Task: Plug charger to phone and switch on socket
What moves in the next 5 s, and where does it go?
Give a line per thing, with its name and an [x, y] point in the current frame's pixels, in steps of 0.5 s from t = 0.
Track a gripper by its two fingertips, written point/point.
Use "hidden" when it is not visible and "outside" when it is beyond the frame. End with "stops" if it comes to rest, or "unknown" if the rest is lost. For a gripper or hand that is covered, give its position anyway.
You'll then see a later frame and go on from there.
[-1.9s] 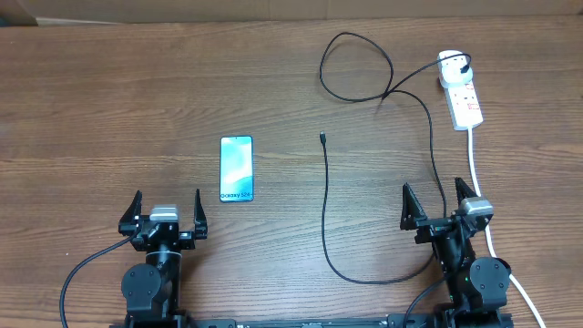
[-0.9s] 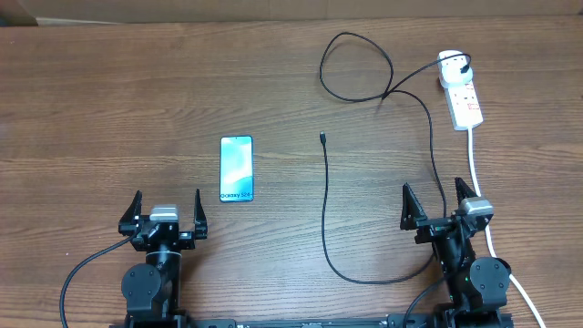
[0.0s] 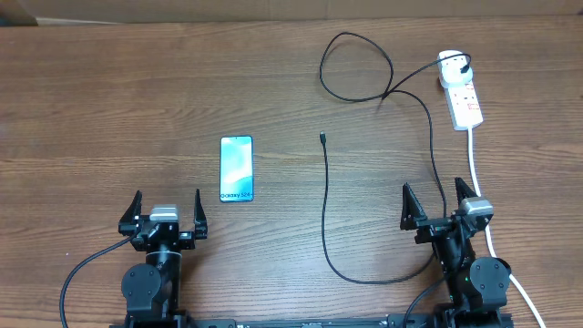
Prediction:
robot's left gripper: [143, 193]/[194, 192] [139, 190]/[191, 187] [128, 175]/[185, 174] [134, 129]/[191, 133] [152, 97]/[203, 96] [177, 123]/[220, 115] [198, 151]/[241, 144] [207, 159]/[248, 153] [211, 169]/[251, 166] [213, 167]/[252, 164] [216, 166]/[256, 164]

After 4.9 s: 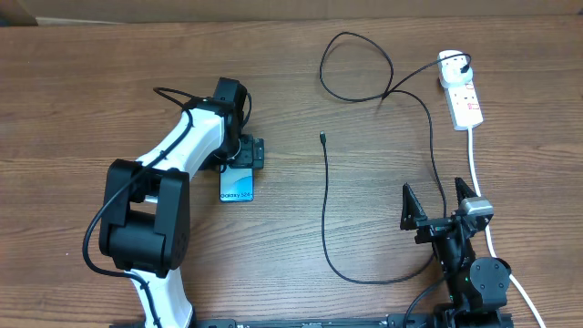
Galaxy phone with blue screen: [237, 169] [237, 169] [237, 169] [237, 169] [237, 169] [236, 164] [234, 157] [238, 157] [244, 158] [258, 161] [274, 159]
robot's left gripper: [216, 166]/[256, 164] [214, 165]/[253, 164] [215, 169]/[252, 166] [216, 170]/[254, 167] [220, 170]/[250, 167] [220, 172]/[249, 169] [219, 158]/[249, 155] [222, 157]/[251, 152] [230, 158]/[258, 152] [249, 161]/[275, 150] [264, 163]/[286, 146]

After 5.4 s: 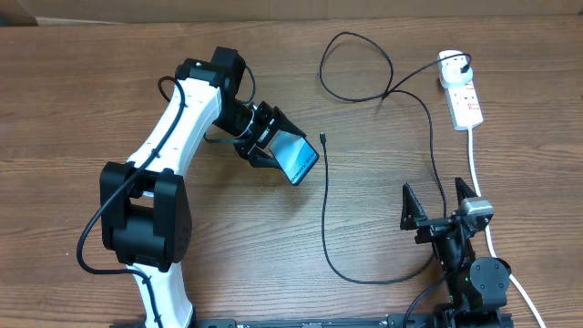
Galaxy phone with blue screen: [287, 154] [306, 144] [296, 140] [285, 137] [269, 138] [250, 145] [247, 146] [250, 141] [253, 136] [257, 132] [260, 131]
robot's left gripper: [284, 163]/[301, 139] [303, 156]/[315, 127] [304, 144]/[312, 112] [292, 141]/[299, 109] [261, 154]/[271, 128] [239, 158]/[250, 134] [236, 154]/[249, 130] [238, 146]/[252, 122] [239, 145]/[252, 121] [240, 142]/[254, 118] [246, 141]/[260, 116]
robot's right gripper: [408, 186]/[455, 180] [408, 186]/[455, 180] [408, 186]/[455, 180] [408, 186]/[455, 180] [408, 186]/[455, 180] [395, 192]/[435, 183] [364, 179]/[388, 171] [332, 157]/[347, 162] [338, 164]/[370, 175] [341, 132]/[369, 137] [308, 138]/[327, 143]

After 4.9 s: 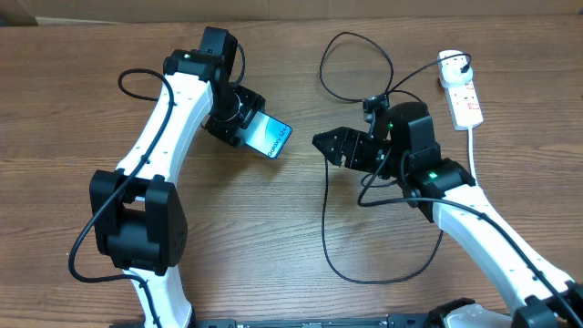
Galaxy phone with blue screen: [260, 130] [262, 131] [266, 133] [270, 137] [274, 142] [274, 142] [274, 143] [277, 151] [299, 129] [322, 106] [333, 84]
robot's left gripper: [245, 141]/[259, 116] [249, 142]/[262, 117] [254, 145]/[267, 120] [258, 149]/[272, 124] [262, 151]/[277, 127] [262, 151]/[277, 127] [263, 151]/[277, 126] [271, 138]/[271, 138] [262, 128]/[268, 120] [273, 99]/[297, 71] [287, 92]/[306, 66]
robot's right gripper: [316, 140]/[336, 145] [289, 142]/[305, 148] [283, 138]/[298, 143] [281, 141]/[293, 145] [278, 143]/[287, 146] [281, 144]/[286, 146] [283, 144]/[284, 145] [284, 147]/[284, 147] [315, 133]/[315, 133] [346, 106]/[346, 106] [349, 88]/[349, 88]

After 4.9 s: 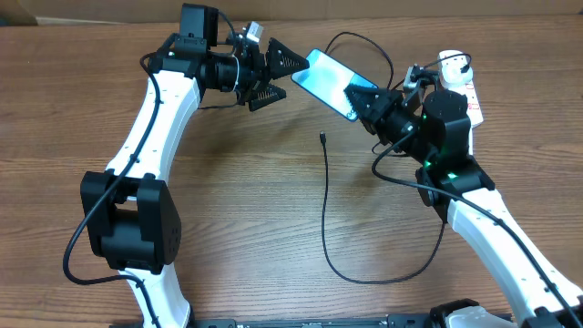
Galaxy phone with blue screen: [334, 85] [324, 79] [310, 79] [313, 72] [314, 67] [311, 65] [307, 65] [303, 65] [302, 64] [302, 63] [305, 60]
robot's left gripper: [286, 93]/[305, 66] [290, 91]/[305, 67] [291, 82]/[301, 65] [296, 68]/[303, 55] [300, 57]/[305, 47] [304, 47]/[310, 36] [304, 49]/[308, 38] [307, 52]/[310, 42] [308, 49]/[309, 46] [308, 47]/[308, 47] [308, 43]/[308, 43]
robot's right gripper: [350, 90]/[350, 90] [339, 81]/[339, 81] [320, 88]/[320, 88] [322, 84]/[322, 84] [321, 82]/[321, 82] [314, 82]/[314, 82] [309, 85]/[309, 85] [301, 90]/[301, 90] [300, 89]/[300, 90] [300, 89]/[301, 89] [296, 89]/[298, 101]

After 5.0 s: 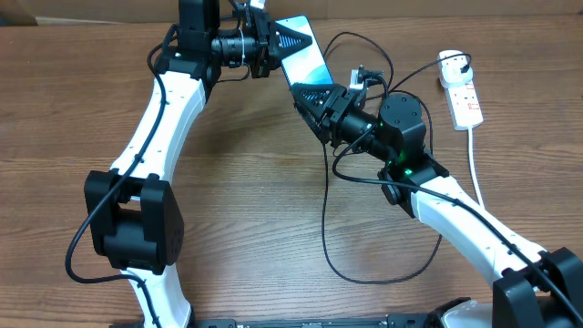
Galaxy phone with blue screen: [305, 60] [303, 62] [283, 66] [262, 75] [249, 72] [243, 71] [246, 80] stops
robot's left gripper: [308, 43]/[308, 43] [306, 46]/[306, 46] [281, 47]/[281, 47] [272, 60]/[272, 60] [257, 56]/[257, 56] [252, 56]/[252, 56] [254, 66]/[254, 66] stops
robot's right gripper: [296, 89]/[298, 101] [339, 69]/[341, 86] [363, 119]/[376, 130] [352, 119]/[372, 122] [338, 121]/[357, 121] [329, 131]/[346, 130] [324, 137]/[337, 135] [319, 136]/[332, 135] [320, 137]/[331, 136] [320, 143]/[331, 142] [322, 143]/[328, 143]

